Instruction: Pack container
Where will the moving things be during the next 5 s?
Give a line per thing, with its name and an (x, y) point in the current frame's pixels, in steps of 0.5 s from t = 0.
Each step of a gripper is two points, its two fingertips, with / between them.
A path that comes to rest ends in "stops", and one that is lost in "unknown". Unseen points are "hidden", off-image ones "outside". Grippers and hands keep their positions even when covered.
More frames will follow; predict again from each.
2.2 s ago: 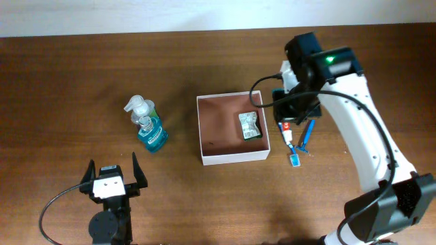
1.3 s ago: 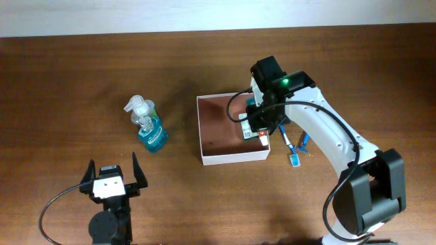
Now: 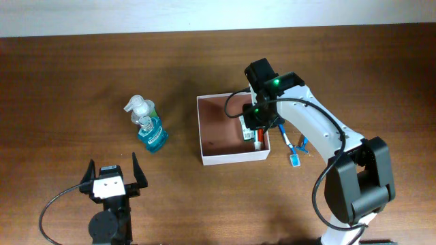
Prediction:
blue disposable razor: (307, 137) (307, 137) (307, 137) (307, 137) (307, 137) (307, 137) (308, 138) (309, 138) (309, 128) (291, 89) (250, 111)
robot's right gripper: (251, 126)/(258, 125) (290, 106)/(299, 106) (303, 115)/(327, 123) (302, 127)/(320, 134) (303, 127)/(318, 133) (303, 136)/(314, 140) (306, 139)/(310, 140) (304, 140)/(311, 143) (309, 139)/(309, 139) (279, 83)/(280, 83) (244, 119)/(245, 119)

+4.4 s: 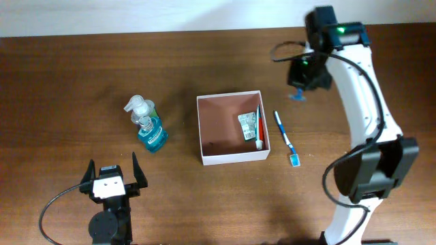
blue disposable razor: (302, 84) (250, 106) (248, 129) (232, 135) (225, 138) stops
blue and white toothbrush: (287, 140) (287, 140) (287, 140) (287, 140) (287, 140) (287, 140) (287, 140) (293, 139) (299, 140) (299, 113) (288, 100)
robot's right gripper: (295, 85)/(296, 85) (245, 112)/(246, 112) (245, 132)/(246, 131) (244, 134)/(249, 133) (261, 108)/(266, 107) (284, 121)/(293, 120) (275, 142)/(288, 139) (293, 137)/(300, 136) (298, 139)/(298, 139) (302, 109)/(302, 109) (253, 95)/(253, 95)

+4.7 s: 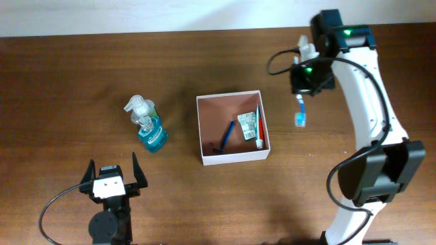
blue and white toothbrush: (298, 94) (281, 105) (264, 116) (247, 127) (242, 129) (237, 132) stops
robot's left gripper: (94, 160)/(132, 153) (94, 160)/(132, 153) (94, 160)/(132, 153) (94, 160)/(132, 153) (94, 160)/(132, 153) (94, 160)/(132, 153) (94, 160)/(132, 153) (94, 160)/(132, 153) (94, 160)/(132, 153) (100, 158)/(138, 153) (92, 145)/(134, 143)
robot's right gripper: (293, 91)/(293, 91) (244, 100)/(244, 100) (244, 118)/(244, 117) (246, 122)/(246, 122) (246, 125)/(246, 125) (244, 128)/(248, 127) (279, 90)/(285, 90) (336, 86)/(369, 96) (371, 80)/(404, 94) stops

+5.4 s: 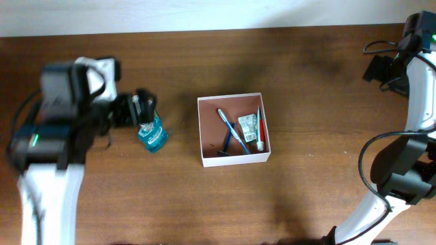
teal mouthwash bottle: (152, 134) (152, 134) (152, 134) (152, 134) (152, 134) (152, 134) (153, 134) (155, 123) (170, 115) (206, 113) (217, 124)
robot's left gripper: (118, 103)/(155, 98) (144, 108)/(168, 105) (131, 113)/(158, 111) (137, 118)/(160, 117) (135, 119)/(154, 117) (141, 125)/(158, 123) (145, 129)/(157, 127) (144, 128)/(154, 127) (163, 96)/(175, 96) (202, 101)/(213, 102) (207, 117)/(217, 121)

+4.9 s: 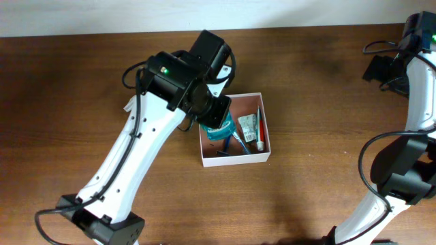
blue and white toothbrush: (234, 133) (234, 133) (234, 133) (234, 133) (234, 133) (227, 142) stops
teal mouthwash bottle: (217, 122) (214, 134) (216, 131) (216, 135) (216, 139) (215, 141) (215, 141) (213, 145) stops
robot's left gripper: (208, 114)/(219, 118) (206, 124)/(216, 129) (209, 123)/(218, 127) (211, 129)/(220, 133) (211, 130)/(220, 135) (208, 131)/(221, 139) (208, 130)/(220, 138) (207, 134)/(217, 140) (204, 135)/(215, 141) (197, 136)/(211, 145) (199, 136)/(213, 144)

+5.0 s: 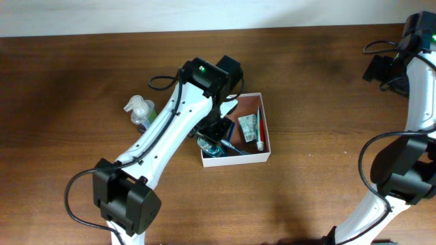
teal mouthwash bottle: (212, 147) (212, 147) (212, 147) (212, 146) (212, 140) (212, 131) (212, 121) (212, 111) (212, 102) stops
robot's left gripper: (200, 135)/(214, 144) (200, 136)/(214, 144) (198, 138)/(214, 147) (200, 141)/(211, 148) (202, 142)/(210, 148) (207, 120)/(216, 125) (210, 94)/(220, 98) (212, 92)/(222, 94) (205, 87)/(215, 87) (204, 88)/(214, 87) (198, 86)/(215, 86)

